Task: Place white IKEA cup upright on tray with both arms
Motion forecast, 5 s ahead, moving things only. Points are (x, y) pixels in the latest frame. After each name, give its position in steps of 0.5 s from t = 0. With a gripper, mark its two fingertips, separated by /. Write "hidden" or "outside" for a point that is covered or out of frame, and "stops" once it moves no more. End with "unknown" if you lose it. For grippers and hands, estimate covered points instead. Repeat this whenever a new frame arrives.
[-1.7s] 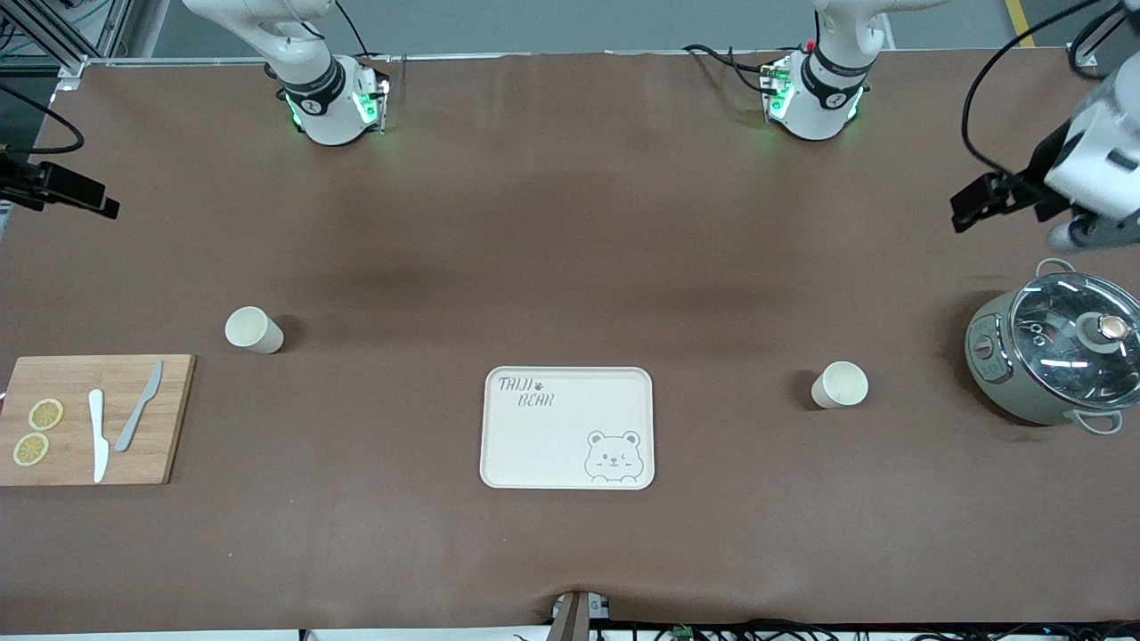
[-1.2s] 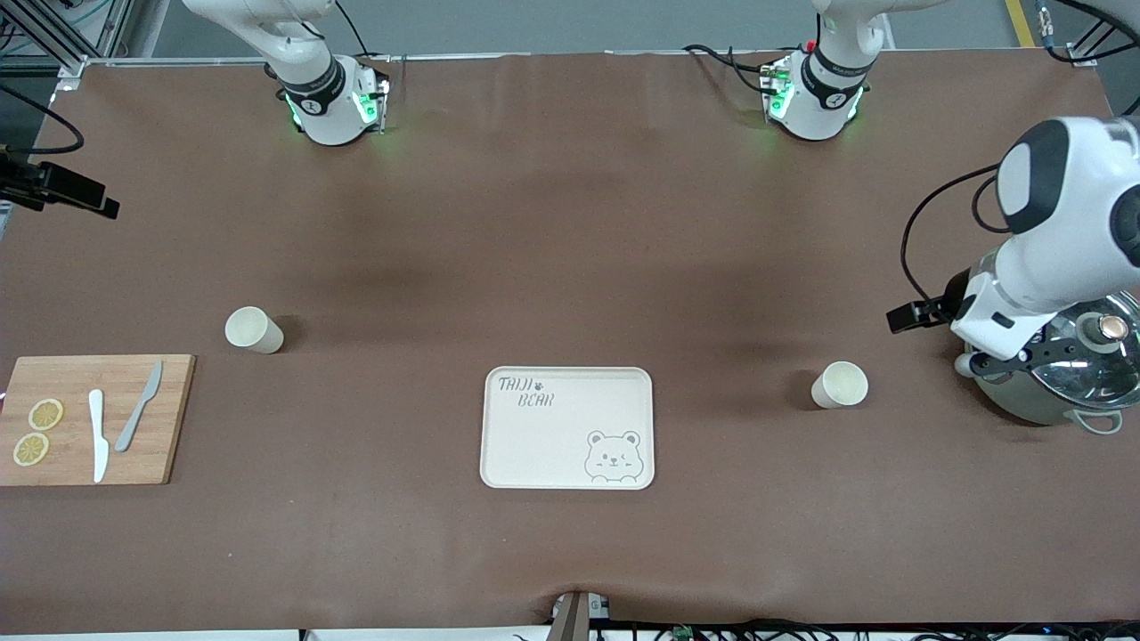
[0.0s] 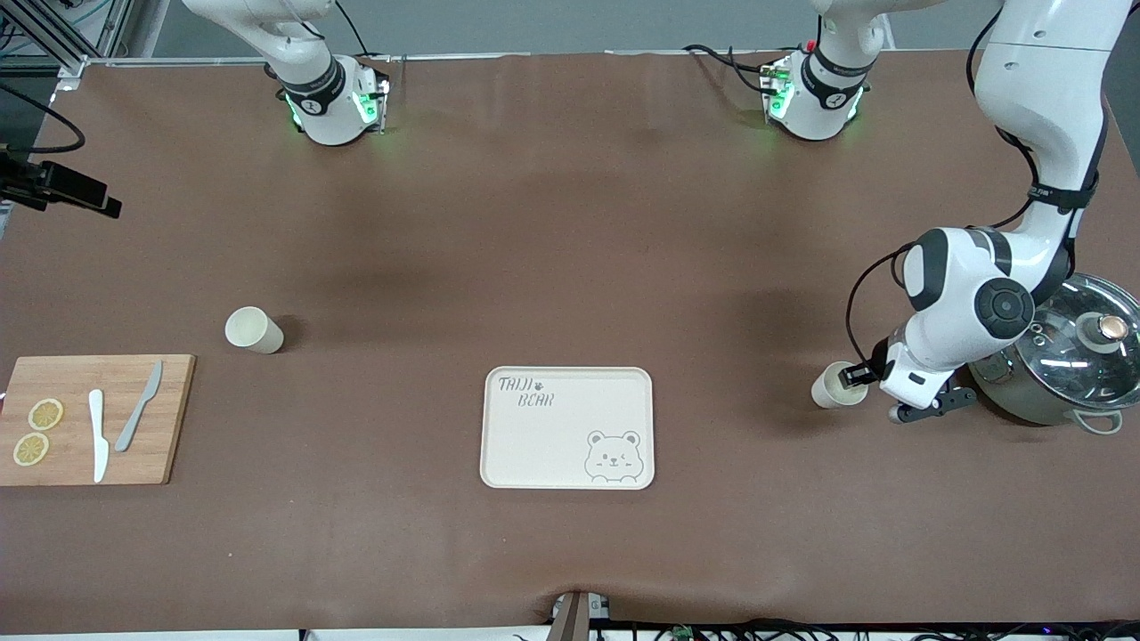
white cup: (839, 385) (826, 385) (775, 385) (687, 380) (658, 383) (629, 386) stops
white cup: (253, 329) (253, 329) (253, 329) (253, 329) (253, 329) (253, 329) (253, 329) (253, 329) (253, 329) (255, 329) (312, 344)
robot's left gripper: (843, 385)/(868, 378) (854, 386)/(855, 386) (792, 386)/(794, 386) (689, 377)/(690, 377) (649, 383)/(651, 383) (637, 383)/(640, 382) (623, 400)/(653, 387) (668, 413)/(718, 388) (803, 387)/(860, 360) (924, 346)/(990, 322) (954, 299)/(1028, 280)
robot's right gripper: (50, 204)/(117, 210) (50, 204)/(117, 210) (50, 204)/(117, 210) (50, 204)/(116, 210) (66, 222)/(131, 229) (103, 273)/(163, 282) (137, 325)/(190, 334) (181, 326)/(227, 336) (216, 321)/(240, 326) (238, 324)/(239, 324) (284, 330)/(286, 331)

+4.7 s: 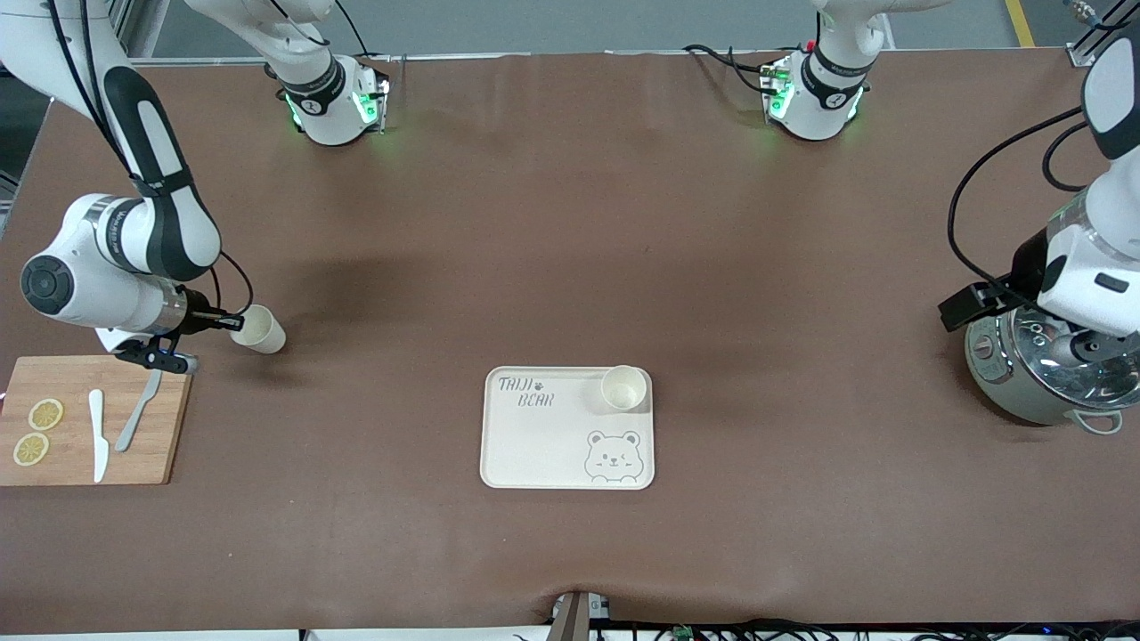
white cup: (256, 329) (345, 352) (448, 385) (502, 398) (516, 396) stops
robot's left gripper: (948, 326)/(1018, 305) (961, 288)/(1037, 272) (985, 277)/(1064, 263) (976, 260)/(1055, 247) (963, 220)/(1041, 207) (941, 219)/(1015, 210) (947, 219)/(1022, 213) (949, 219)/(1024, 213) (938, 217)/(1013, 213) stops
robot's right gripper: (240, 324)/(241, 324) (329, 340)/(329, 341) (455, 378)/(456, 379) (500, 388)/(500, 389) (515, 380)/(516, 381) (514, 377)/(518, 383) (476, 359)/(501, 397) (361, 340)/(389, 393) (212, 296)/(255, 339) (80, 255)/(133, 278) (74, 211)/(148, 216)

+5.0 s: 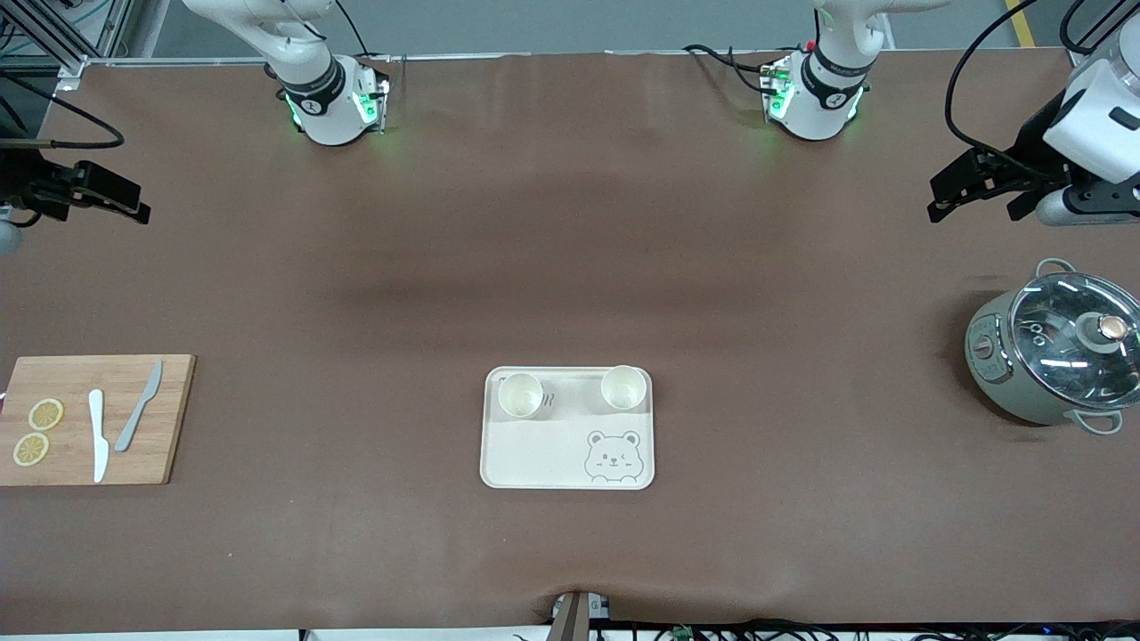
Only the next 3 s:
robot's right gripper: (71, 213)/(146, 216) (62, 212)/(138, 210) (44, 209)/(121, 204) stops

